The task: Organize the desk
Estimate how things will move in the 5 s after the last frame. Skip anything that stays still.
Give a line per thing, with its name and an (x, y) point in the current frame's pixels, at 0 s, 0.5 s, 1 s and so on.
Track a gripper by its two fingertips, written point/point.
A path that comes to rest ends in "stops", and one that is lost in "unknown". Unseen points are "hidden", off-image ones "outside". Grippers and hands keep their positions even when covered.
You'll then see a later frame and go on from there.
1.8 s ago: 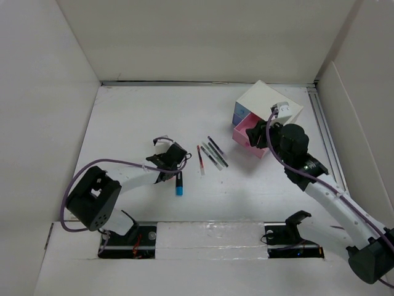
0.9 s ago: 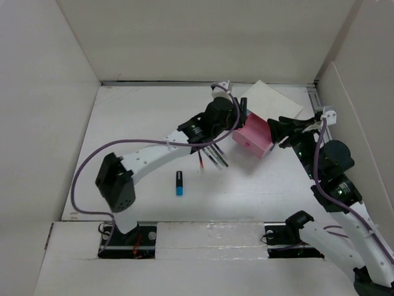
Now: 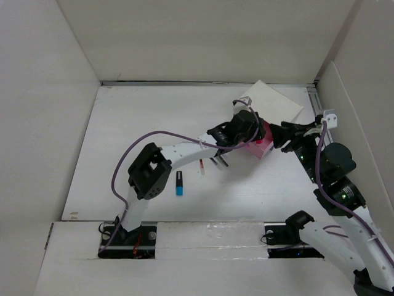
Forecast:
pink-capped black highlighter: (260, 133) (256, 140) stops
blue-capped black highlighter: (179, 183) (179, 183) hidden hidden hidden (251, 122) (262, 123) (262, 135) (263, 133) stops
robot's left gripper: (256, 133)/(265, 132) (229, 120)/(236, 119) (173, 184)/(184, 183) (177, 185)/(187, 184) (196, 165)/(201, 164) (255, 133)/(260, 133) (261, 129)/(266, 128) (253, 129)/(269, 127) (241, 133)/(243, 133) (239, 151)/(240, 151) (247, 148)/(248, 148)
robot's right gripper: (270, 123)/(280, 121) (270, 123)/(271, 123) (257, 130)/(262, 129) (254, 130)/(261, 128) (256, 129)/(262, 128) (261, 128)/(267, 127) (265, 129)/(271, 128) (266, 128)/(272, 127) (267, 128)/(267, 128) (262, 133)/(266, 132) (261, 133)/(265, 132)

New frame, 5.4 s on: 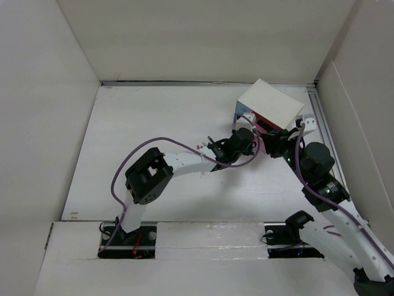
small pink drawer: (260, 130) (263, 127) (265, 125) stops
robot's left gripper: (251, 143)/(253, 143) (257, 135)/(258, 135) (260, 126)/(262, 126) (261, 122)/(263, 122) (246, 128)/(259, 129) (255, 128)/(259, 130) (251, 136)/(256, 139) (254, 131)/(260, 133) (254, 130)/(259, 132) (255, 130)/(258, 132) (250, 135)/(253, 136)
robot's right gripper: (262, 133)/(266, 132) (263, 132)/(267, 131) (264, 129)/(269, 128) (266, 127)/(270, 126) (268, 124)/(272, 124) (265, 124)/(265, 124) (268, 124)/(270, 124) (269, 124)/(271, 124) (269, 124)/(270, 124) (267, 125)/(268, 125) (264, 126)/(266, 126)

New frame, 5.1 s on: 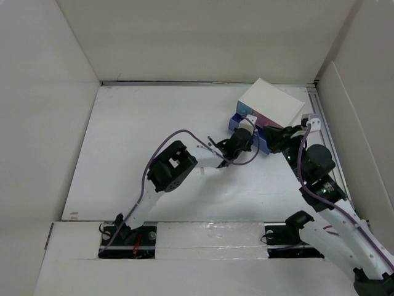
small pink drawer: (266, 122) (265, 123) (263, 124) (261, 126) stops
wide blue drawer: (252, 133) (248, 137) (244, 140) (242, 142) stops
purple pen: (217, 147) (217, 147) (217, 147) (217, 147) (217, 147) (217, 147) (217, 147) (217, 141) (219, 125) (239, 134) (237, 143)
robot's left gripper: (248, 138)/(251, 139) (240, 146)/(243, 147) (235, 150)/(239, 151) (234, 151)/(237, 152) (225, 144)/(240, 149) (208, 128)/(211, 128) (191, 141)/(194, 141) (189, 142)/(192, 142) (189, 142)/(192, 142) (192, 147)/(197, 146) (200, 156)/(204, 156)
robot's right gripper: (264, 126)/(266, 126) (263, 129)/(264, 129) (263, 129)/(264, 129) (257, 133)/(258, 133) (258, 132)/(261, 132) (236, 150)/(236, 150) (221, 146)/(223, 145) (221, 151)/(223, 151) (221, 137)/(221, 137) (242, 133)/(244, 133) (246, 136)/(252, 135)

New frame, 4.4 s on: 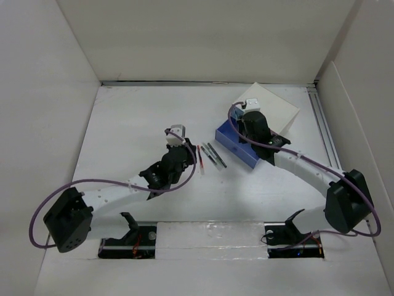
purple pen: (240, 131) (237, 144) (236, 143) (236, 143) hidden hidden hidden hidden hidden hidden hidden
red pen: (201, 160) (201, 160) hidden hidden hidden (245, 142) (246, 144) (244, 143) stops
robot's left gripper: (191, 146)/(195, 146) (200, 153)/(205, 153) (201, 159)/(203, 159) (201, 155)/(203, 155) (240, 130)/(242, 130) (242, 129)/(251, 128) (216, 132)/(220, 131) (190, 147)/(194, 146) (186, 147)/(190, 147) stops
robot's right gripper: (241, 130)/(242, 130) (245, 134)/(251, 133) (243, 139)/(249, 138) (246, 136)/(251, 135) (258, 135)/(263, 134) (256, 138)/(262, 137) (240, 150)/(241, 150) (225, 157)/(228, 156) (220, 161)/(223, 160) (218, 159)/(218, 159) (219, 163)/(221, 162)

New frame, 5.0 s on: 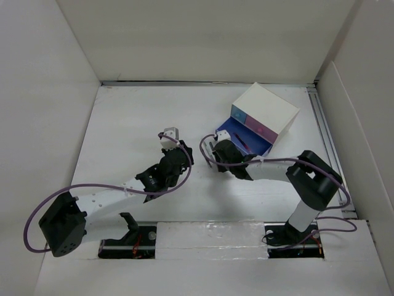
dark gray pen: (216, 155) (218, 142) (245, 136) (246, 140) (246, 144) (246, 144) (246, 144) (246, 144) (246, 144) (246, 144) (243, 146)
black and clear pen: (208, 159) (206, 160) (206, 160) (207, 160) (209, 160) hidden hidden hidden hidden (242, 137) (240, 146)
robot's left gripper: (187, 149)/(191, 148) (183, 152)/(188, 151) (198, 157)/(203, 156) (202, 159)/(206, 158) (203, 159)/(207, 158) (207, 156)/(212, 155) (210, 156)/(213, 156) (207, 157)/(209, 156) (224, 137)/(226, 136) (239, 129)/(248, 127) (214, 127)/(216, 127)
robot's right gripper: (218, 163)/(221, 162) (222, 150)/(222, 150) (245, 139)/(245, 139) (247, 137)/(255, 137) (239, 143)/(239, 143) (236, 144)/(237, 144) (236, 144)/(237, 143) (237, 143)/(238, 143) (243, 141)/(244, 140) (248, 140)/(249, 140) (233, 151)/(234, 150)

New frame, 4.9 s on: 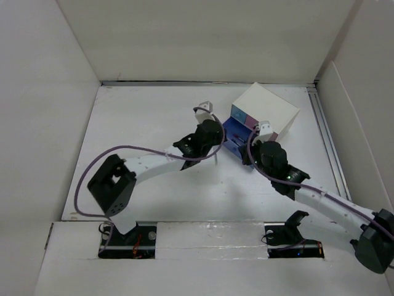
green and clear pen: (215, 151) (215, 151) (215, 152) (215, 152) (215, 152) (213, 151) (229, 135) (243, 136) (244, 143) (244, 143) hidden
robot's left gripper: (224, 130)/(226, 130) (185, 135)/(190, 134) (182, 140)/(186, 139) (181, 141)/(185, 141) (178, 141)/(182, 140) (178, 141)/(183, 140) (180, 143)/(184, 142) (193, 151)/(201, 151) (204, 153)/(213, 154) (215, 147)/(225, 148) (234, 154)/(236, 154)
robot's right gripper: (239, 147)/(239, 147) (221, 158)/(225, 157) (213, 156)/(217, 155) (212, 158)/(215, 157) (214, 156)/(218, 155) (216, 158)/(216, 158) (229, 134)/(229, 134) (242, 138)/(251, 137) (251, 137)/(254, 136) (264, 137)/(264, 137) (260, 141)/(263, 140)

